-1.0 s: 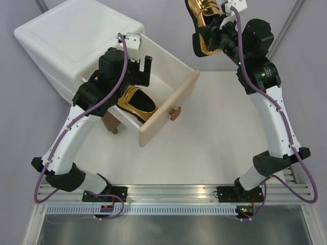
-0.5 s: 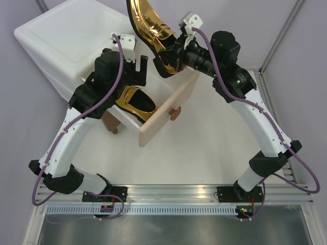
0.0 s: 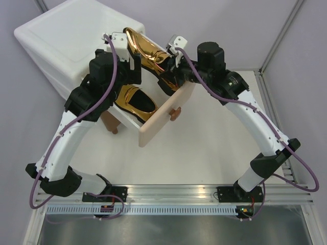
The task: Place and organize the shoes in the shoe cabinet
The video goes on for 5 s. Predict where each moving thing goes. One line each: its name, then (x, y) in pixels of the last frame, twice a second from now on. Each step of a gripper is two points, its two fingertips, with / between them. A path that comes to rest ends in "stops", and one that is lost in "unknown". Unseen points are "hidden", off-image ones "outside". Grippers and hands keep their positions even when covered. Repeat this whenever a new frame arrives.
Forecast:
gold loafer: (152, 60) (150, 63) (147, 65) (147, 69) (147, 72) (146, 85) (146, 85) (146, 84) (146, 84) (145, 83) (139, 78)
gold loafer: (133, 101) (133, 101) (133, 102) (134, 103) (133, 101) (131, 100) (131, 100) (131, 100) (131, 100) (131, 99) (124, 93)
white drawer with beige front: (147, 92) (146, 92) (146, 94) (146, 95) (145, 94) (145, 92) (145, 92) (145, 92) (145, 92) (144, 92) (138, 86)
robot's left gripper: (115, 65)/(138, 67) (107, 62)/(131, 62) (103, 60)/(126, 58) (102, 58)/(125, 55) (100, 56)/(123, 53) (107, 58)/(129, 57) (125, 64)/(145, 67) (127, 62)/(148, 66) (115, 39)/(139, 40) (93, 34)/(117, 30) (87, 39)/(112, 35)
robot's right gripper: (161, 74)/(161, 74) (160, 77)/(160, 77) (159, 81)/(159, 81) (159, 83)/(159, 83) (159, 83)/(159, 80) (158, 82)/(158, 80) (161, 76)/(173, 64) (180, 63)/(197, 54) (186, 98)/(198, 87) (170, 112)/(178, 101) (163, 100)/(170, 90)

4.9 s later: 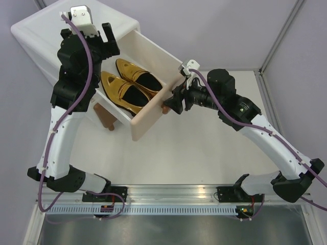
gold loafer: (139, 79) (132, 71) (117, 59) hidden hidden hidden hidden hidden hidden hidden hidden
gold loafer: (125, 94) (117, 85) (103, 73) hidden hidden hidden hidden hidden hidden hidden hidden
white drawer with beige front: (138, 87) (131, 80) (118, 71) (108, 65) (108, 65) (102, 61) (93, 57) stops
robot's left gripper: (87, 38)/(112, 35) (89, 39)/(114, 36) (95, 37)/(119, 36) (107, 42)/(130, 46) (134, 55)/(153, 61) (125, 60)/(146, 62) (119, 57)/(140, 56) (115, 62)/(136, 61) (94, 104)/(113, 98) (86, 130)/(103, 119) (80, 141)/(95, 128)
robot's right gripper: (163, 102)/(171, 92) (155, 87)/(162, 76) (137, 79)/(145, 69) (133, 64)/(144, 54) (190, 66)/(208, 63) (200, 80)/(219, 79) (201, 79)/(221, 79) (203, 83)/(224, 83) (209, 103)/(229, 104) (213, 118)/(232, 119) (220, 121)/(240, 123)

